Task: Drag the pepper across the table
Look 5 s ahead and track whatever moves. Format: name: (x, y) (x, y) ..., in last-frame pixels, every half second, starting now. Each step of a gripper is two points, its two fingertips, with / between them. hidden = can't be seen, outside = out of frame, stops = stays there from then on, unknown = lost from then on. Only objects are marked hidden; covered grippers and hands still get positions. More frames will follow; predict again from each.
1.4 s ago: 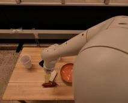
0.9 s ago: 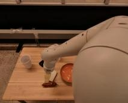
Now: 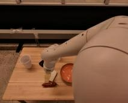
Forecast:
robot's right gripper: (47, 82)/(48, 68) (47, 82)/(48, 68) (45, 86)/(46, 71) (44, 89)/(46, 74) (43, 91)/(44, 76) (43, 92)/(44, 78) (43, 94)/(43, 79) (43, 94)/(43, 80) (43, 95)/(44, 80) (44, 92)/(44, 84) (44, 90)/(44, 87)

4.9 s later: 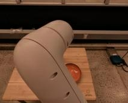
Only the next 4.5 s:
dark red dried pepper: hidden hidden hidden hidden hidden (37, 81) (32, 81) (28, 80) (26, 80) (25, 80)
robot's right gripper: (44, 89)/(44, 87) (43, 89)/(43, 86) (41, 87)/(41, 84) (38, 86)/(37, 84) (34, 86)/(33, 83) (29, 85)/(29, 82) (24, 84)/(24, 82) (20, 84)/(19, 82) (18, 86)/(16, 81) (18, 89)/(13, 78)

